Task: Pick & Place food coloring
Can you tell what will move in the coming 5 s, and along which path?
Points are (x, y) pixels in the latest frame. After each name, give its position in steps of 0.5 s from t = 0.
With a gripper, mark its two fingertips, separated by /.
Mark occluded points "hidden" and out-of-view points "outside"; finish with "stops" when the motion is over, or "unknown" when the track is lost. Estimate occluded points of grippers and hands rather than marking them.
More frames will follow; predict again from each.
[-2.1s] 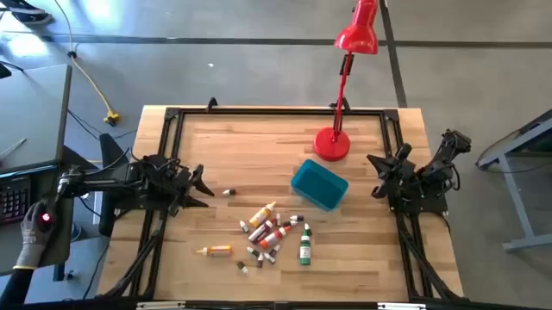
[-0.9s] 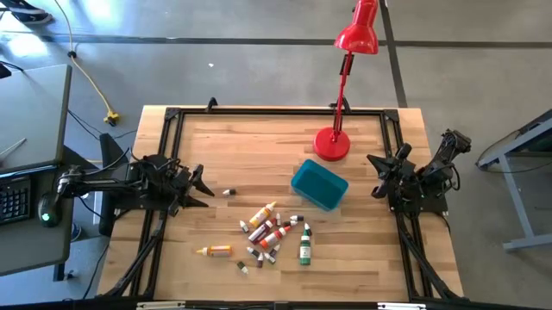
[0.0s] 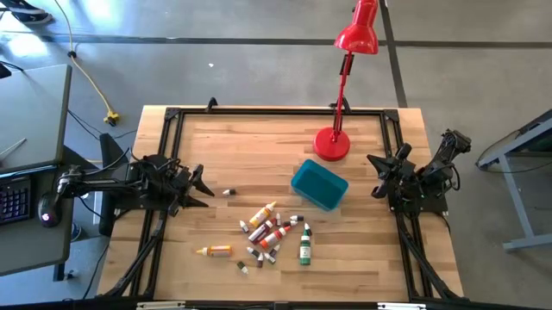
robot's left gripper: (215, 197)/(209, 207) (217, 190)/(213, 200) (217, 189)/(214, 198) (219, 177)/(218, 186) (219, 176)/(218, 183) (219, 172)/(218, 180) (215, 165)/(214, 174) (223, 159)/(222, 170) (239, 169)/(239, 179) (243, 172)/(244, 182) (243, 192)/(241, 201)
robot's right gripper: (368, 156)/(368, 156) (368, 156)/(368, 156) (368, 156)/(368, 156) (368, 156)/(368, 156) (368, 156)/(368, 156) (368, 157)/(368, 156) (375, 177)/(375, 177) (384, 193)/(384, 193) (387, 194)/(387, 194) (370, 180)/(370, 180) (344, 162)/(344, 162)

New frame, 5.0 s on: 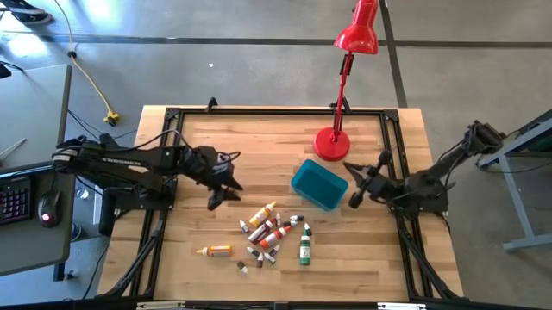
robot's left gripper: (243, 192)/(241, 201) (243, 193)/(246, 201) (246, 195)/(249, 203) (256, 195)/(259, 203) (264, 195)/(268, 204) (270, 201)/(275, 210) (269, 199)/(275, 207) (268, 201)/(273, 209) (267, 201)/(273, 208) (265, 202)/(272, 209) (262, 205)/(269, 212)
robot's right gripper: (344, 162)/(344, 162) (328, 176)/(329, 175) (326, 178)/(327, 176) (317, 173)/(320, 163) stops

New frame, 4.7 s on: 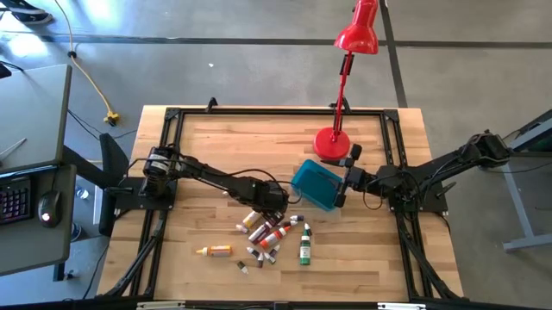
robot's left gripper: (263, 204)/(270, 211) (262, 206)/(269, 212) (263, 207)/(267, 211) (271, 205)/(274, 209) (294, 166)/(298, 171) (312, 155)/(317, 159) (322, 152)/(326, 156) (318, 152)/(322, 156) (314, 152)/(319, 155) (316, 156)/(322, 161) (320, 157)/(323, 159)
robot's right gripper: (317, 171)/(321, 162) (317, 171)/(321, 162) (317, 172)/(320, 162) (316, 176)/(319, 167) (328, 174)/(331, 165) (360, 161)/(366, 154) stops

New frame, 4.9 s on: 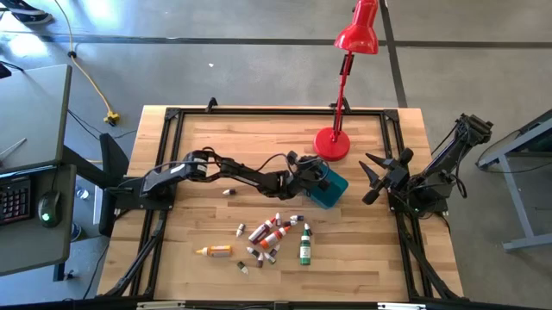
teal plastic container: (320, 183) (320, 183) (320, 183) (320, 183) (319, 182) (316, 181) (315, 180) (313, 179) (313, 179) (312, 177) (310, 173)
robot's left gripper: (319, 157)/(323, 160) (327, 158)/(329, 161) (316, 168)/(321, 177) (313, 163)/(319, 172) (311, 166)/(316, 175) (308, 166)/(313, 174) (308, 172)/(311, 178) (310, 169)/(311, 172) (312, 168)/(313, 170) (308, 167)/(311, 177) (306, 165)/(309, 175)

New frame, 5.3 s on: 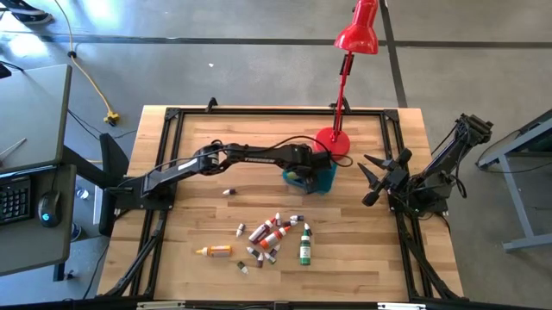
yellow food coloring bottle: (299, 177) (301, 174) hidden (287, 162) (292, 159) (330, 152) (323, 156) (317, 159) (310, 163) (313, 172) (318, 175)
robot's left gripper: (308, 168)/(310, 176) (311, 163)/(313, 168) (311, 148)/(314, 152) (285, 154)/(291, 157) (290, 154)/(296, 156) (330, 147)/(334, 152) (344, 145)/(347, 150) (326, 156)/(329, 161) (313, 159)/(316, 164) (320, 174)/(321, 181) (322, 167)/(323, 174)
robot's right gripper: (359, 163)/(364, 156) (359, 163)/(364, 156) (359, 163)/(365, 156) (359, 163)/(365, 156) (359, 163)/(365, 156) (359, 163)/(365, 156) (361, 169)/(366, 162) (363, 171)/(368, 164) (363, 171)/(368, 164) (350, 182)/(353, 174) (335, 174)/(338, 166)

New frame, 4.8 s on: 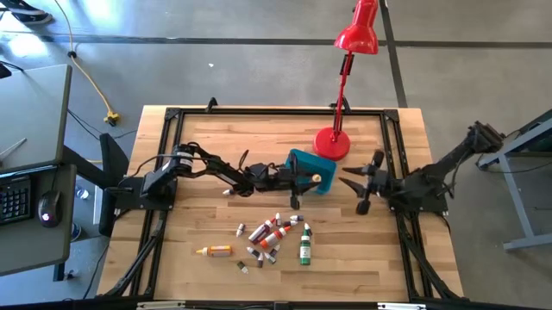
yellow food coloring bottle: (316, 178) (322, 169) (312, 168) (297, 168) (293, 170) (293, 171) (294, 172) (294, 172) (292, 172) stops
robot's left gripper: (321, 176)/(321, 182) (328, 164)/(329, 170) (324, 161)/(327, 166) (298, 162)/(300, 167) (297, 166)/(300, 172) (297, 168)/(299, 174) (297, 169)/(300, 174) (298, 170)/(300, 175) (296, 168)/(299, 174) (297, 168)/(300, 175) (297, 163)/(301, 172)
robot's right gripper: (339, 176)/(342, 169) (333, 168)/(336, 161) (335, 162)/(338, 154) (335, 162)/(338, 154) (335, 162)/(338, 155) (331, 160)/(335, 153) (313, 160)/(314, 157) (300, 169)/(300, 169) (295, 171)/(295, 171) stops

